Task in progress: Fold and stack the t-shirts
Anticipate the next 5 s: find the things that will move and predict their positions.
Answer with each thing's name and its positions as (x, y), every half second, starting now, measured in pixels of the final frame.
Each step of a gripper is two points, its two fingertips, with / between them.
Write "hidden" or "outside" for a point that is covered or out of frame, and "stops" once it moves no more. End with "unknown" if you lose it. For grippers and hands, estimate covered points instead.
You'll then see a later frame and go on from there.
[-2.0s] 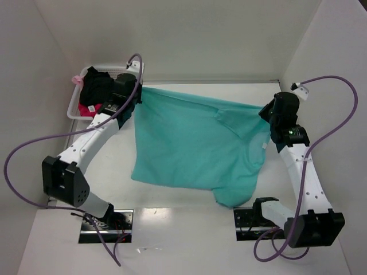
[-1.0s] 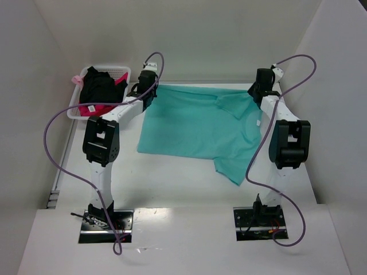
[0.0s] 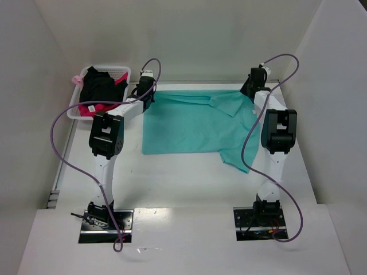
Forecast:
teal t-shirt: (202, 124) (203, 124) (206, 116) (206, 115) (204, 110) (204, 115) stops
robot's left gripper: (145, 97)/(145, 97) (146, 97)/(146, 97) (149, 92)/(149, 92) (149, 94)/(149, 94) (142, 77)/(142, 77) (142, 87)/(142, 87) (152, 85)/(152, 85) (151, 77)/(151, 77) (152, 78)/(152, 78) (152, 81)/(152, 81) (153, 83)/(153, 83)
robot's right gripper: (245, 90)/(245, 90) (242, 94)/(242, 94) (243, 75)/(243, 75) (241, 87)/(241, 87) (256, 69)/(256, 69) (255, 80)/(255, 80) (246, 79)/(246, 79) (243, 77)/(243, 77) (240, 83)/(241, 84) (233, 88)/(247, 94) (233, 91)/(243, 95)

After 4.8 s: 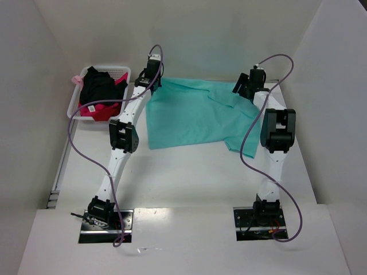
robot's left gripper: (153, 82)/(153, 82) (153, 84)/(153, 84) (153, 84)/(153, 84) (153, 84)/(153, 84) (153, 84)/(153, 84) (153, 85)/(153, 85) (151, 85)/(151, 85) (144, 84)/(144, 84) (145, 79)/(145, 79) (149, 102)/(149, 102) (147, 106)/(147, 106)
robot's right gripper: (234, 90)/(244, 94) (230, 93)/(240, 97) (230, 96)/(239, 100) (230, 99)/(238, 103) (232, 101)/(235, 103) (233, 102)/(233, 102) (240, 86)/(240, 86) (248, 77)/(248, 77) (250, 75)/(250, 75) (247, 86)/(247, 86) (246, 100)/(246, 100)

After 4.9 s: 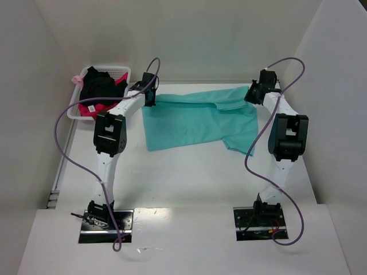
robot's left gripper: (147, 105)/(147, 105) (150, 115)/(150, 115) (150, 117)/(150, 117) (144, 112)/(154, 114) (138, 104)/(156, 106) (146, 115)/(163, 115) (150, 131)/(165, 131) (141, 133)/(158, 131) (136, 128)/(152, 124) (137, 130)/(153, 126) (138, 131)/(154, 128)
robot's right gripper: (246, 99)/(246, 99) (247, 99)/(247, 99) (248, 103)/(248, 103) (244, 97)/(255, 102) (243, 88)/(256, 94) (251, 90)/(265, 96) (249, 108)/(262, 114) (247, 119)/(261, 126) (248, 121)/(263, 128) (251, 127)/(260, 131) (251, 130)/(260, 134)

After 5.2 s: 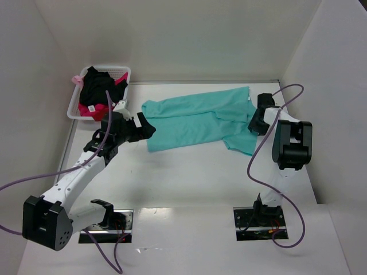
teal t-shirt: (203, 120) (204, 120) (205, 127) stops
robot's left gripper: (139, 131)/(155, 128) (139, 132)/(155, 129) (139, 127)/(155, 125) (136, 125)/(153, 123) (135, 100)/(153, 97) (144, 94)/(159, 94) (145, 96)/(158, 95) (148, 105)/(160, 104) (149, 109)/(160, 108) (149, 113)/(159, 112) (153, 115)/(158, 114)
robot's right gripper: (253, 132)/(259, 134) (256, 135)/(256, 135) (254, 150)/(254, 150) (247, 141)/(263, 150) (239, 94)/(255, 104) (238, 90)/(253, 97) (243, 92)/(259, 99) (243, 95)/(259, 102) (243, 107)/(257, 113) (244, 112)/(256, 117) (246, 121)/(258, 127)

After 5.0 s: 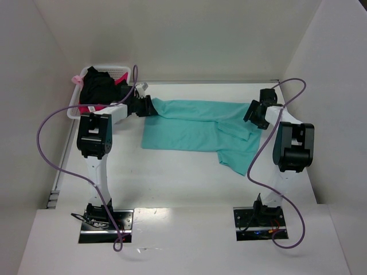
teal t-shirt: (205, 129) (205, 129) (205, 129) (205, 129) (205, 129) (202, 124) (201, 122) (201, 121) (200, 118) (198, 121) (198, 126)
robot's left gripper: (153, 115)/(158, 114) (156, 116)/(158, 115) (156, 116)/(158, 116) (156, 116)/(157, 115) (152, 109)/(152, 109) (148, 86)/(148, 86) (147, 85)/(147, 85) (145, 86)/(145, 86) (144, 80)/(144, 80) (143, 78)/(143, 78) (142, 104)/(142, 104)
robot's right gripper: (246, 121)/(258, 127) (248, 122)/(257, 126) (248, 125)/(254, 129) (250, 129)/(250, 129) (253, 108)/(253, 108) (255, 92)/(255, 92) (253, 89)/(253, 89) (254, 79)/(254, 79) (253, 74)/(253, 74) (249, 89)/(249, 89) (246, 102)/(246, 102)

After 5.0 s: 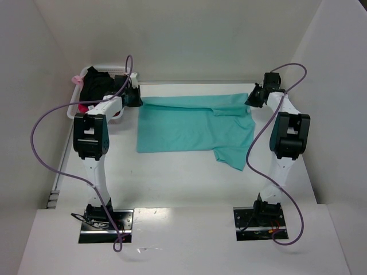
robot's left gripper: (142, 104)/(142, 104) (142, 111)/(142, 111) (139, 115)/(139, 115) (135, 115)/(142, 115) (132, 95)/(146, 94) (143, 99)/(155, 98) (137, 102)/(150, 100) (137, 103)/(148, 101) (140, 104)/(147, 103) (143, 97)/(146, 97) (141, 98)/(147, 97)
robot's right gripper: (246, 103)/(246, 103) (244, 111)/(244, 111) (245, 111)/(245, 111) (243, 110)/(248, 112) (242, 89)/(253, 95) (240, 88)/(250, 93) (239, 86)/(249, 91) (238, 89)/(247, 94) (238, 90)/(246, 94) (238, 93)/(246, 98) (240, 93)/(246, 97)

